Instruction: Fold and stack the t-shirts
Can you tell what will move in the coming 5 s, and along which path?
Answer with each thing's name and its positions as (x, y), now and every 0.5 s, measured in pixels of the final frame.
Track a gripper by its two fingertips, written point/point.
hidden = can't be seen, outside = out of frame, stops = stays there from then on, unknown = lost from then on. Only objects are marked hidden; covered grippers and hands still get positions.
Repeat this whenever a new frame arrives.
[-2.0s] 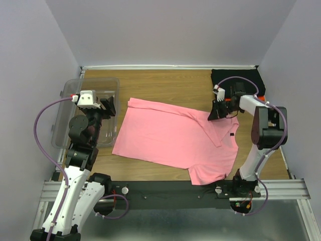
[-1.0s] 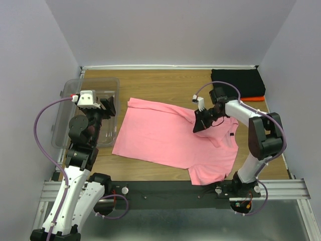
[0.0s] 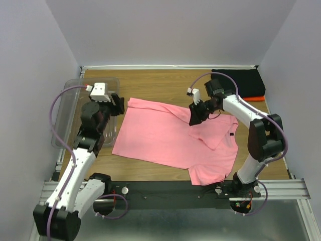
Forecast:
robot's left gripper: (110, 97)/(123, 97) (103, 98)/(118, 99) stops
robot's right gripper: (189, 124)/(191, 122) (167, 104)/(169, 102) (162, 106)/(165, 104) (161, 107)/(162, 107) (162, 111)/(162, 111) (159, 119)/(160, 117) (171, 113)/(173, 110) (174, 114)/(177, 112) (175, 115)/(176, 115) (175, 116)/(175, 116) (174, 117)/(174, 117)

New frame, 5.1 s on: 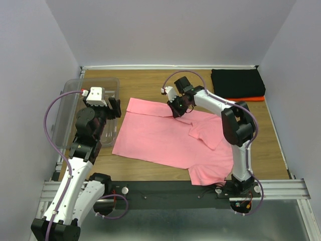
pink t-shirt: (178, 138) (178, 138) (178, 138) (178, 138) (178, 138) (180, 138) (182, 138) (182, 138) (182, 137) (184, 137) (189, 135)
robot's right gripper: (174, 117)/(174, 117) (178, 124)/(181, 121) (237, 117)/(242, 118) (233, 118)/(236, 120) (234, 118)/(234, 118) (238, 119)/(238, 119) (239, 114)/(246, 116) (236, 117)/(241, 118) (237, 119)/(237, 119) (239, 115)/(239, 115) (243, 109)/(243, 109)

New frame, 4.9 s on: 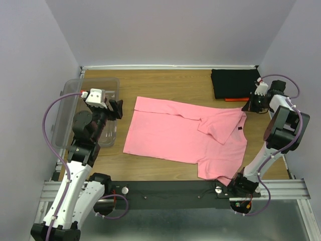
pink t-shirt: (189, 135) (193, 133) (194, 133) (194, 133) (194, 133) (194, 133) (194, 132) (193, 132) (193, 132) (193, 132) (193, 128)
robot's left gripper: (107, 98)/(121, 100) (107, 98)/(122, 100) (112, 99)/(126, 101) (135, 89)/(145, 91) (138, 92)/(148, 94) (138, 99)/(144, 100) (140, 98)/(144, 99) (141, 98)/(143, 98) (141, 98)/(143, 98) (143, 98)/(143, 98) (138, 99)/(138, 99)
robot's right gripper: (242, 110)/(242, 110) (245, 107)/(245, 107) (246, 107)/(248, 107) (239, 108)/(247, 107) (224, 115)/(229, 113) (223, 116)/(228, 114) (238, 110)/(245, 110) (242, 108)/(249, 110) (243, 107)/(249, 108) (243, 109)/(243, 109) (249, 97)/(249, 97)

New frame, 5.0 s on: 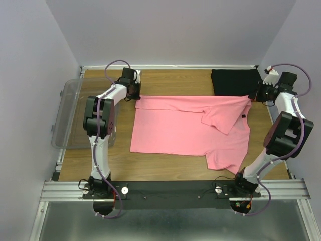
pink t-shirt: (193, 128) (191, 124) (190, 114) stops
robot's left gripper: (138, 99)/(138, 99) (134, 95)/(134, 95) (135, 86)/(135, 86) (134, 85)/(136, 85) (122, 71)/(131, 70) (132, 123)/(140, 121) (133, 137)/(141, 132) (132, 137)/(138, 132) (136, 134)/(136, 134) (137, 129)/(137, 129) (138, 130)/(138, 130)
robot's right gripper: (249, 97)/(249, 97) (245, 90)/(245, 90) (242, 82)/(242, 82) (240, 79)/(243, 79) (234, 90)/(243, 90) (219, 146)/(218, 136) (224, 150)/(223, 140) (223, 147)/(223, 138) (223, 144)/(223, 135) (226, 143)/(228, 133) (216, 152)/(214, 142)

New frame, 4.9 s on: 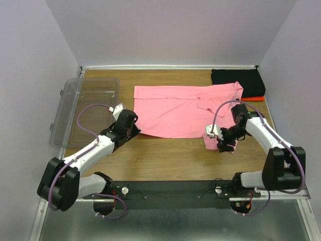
robot's right gripper: (220, 151)/(217, 141) (222, 146)/(222, 137) (224, 146)/(224, 142) (208, 141)/(208, 139) (214, 121)/(216, 117) (210, 133)/(210, 129) (208, 134)/(208, 130) (207, 136)/(207, 132) (207, 133)/(207, 132) (208, 131)/(208, 131) (213, 120)/(213, 120)

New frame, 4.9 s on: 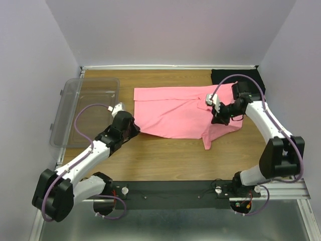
robot's left gripper: (139, 128)/(139, 128) (137, 125)/(137, 125) (139, 131)/(139, 131) (141, 140)/(141, 140) (142, 143)/(145, 143) (139, 148)/(145, 145) (140, 150)/(145, 148) (140, 150)/(140, 150) (137, 150)/(140, 148) (140, 146)/(140, 146) (139, 143)/(139, 143)
robot's right gripper: (211, 123)/(211, 123) (232, 113)/(232, 113) (237, 108)/(237, 108) (239, 104)/(239, 104) (241, 104)/(241, 104) (241, 104)/(241, 104) (243, 105)/(243, 105) (243, 108)/(243, 108) (241, 109)/(241, 109) (241, 110)/(241, 110) (243, 105)/(243, 105)

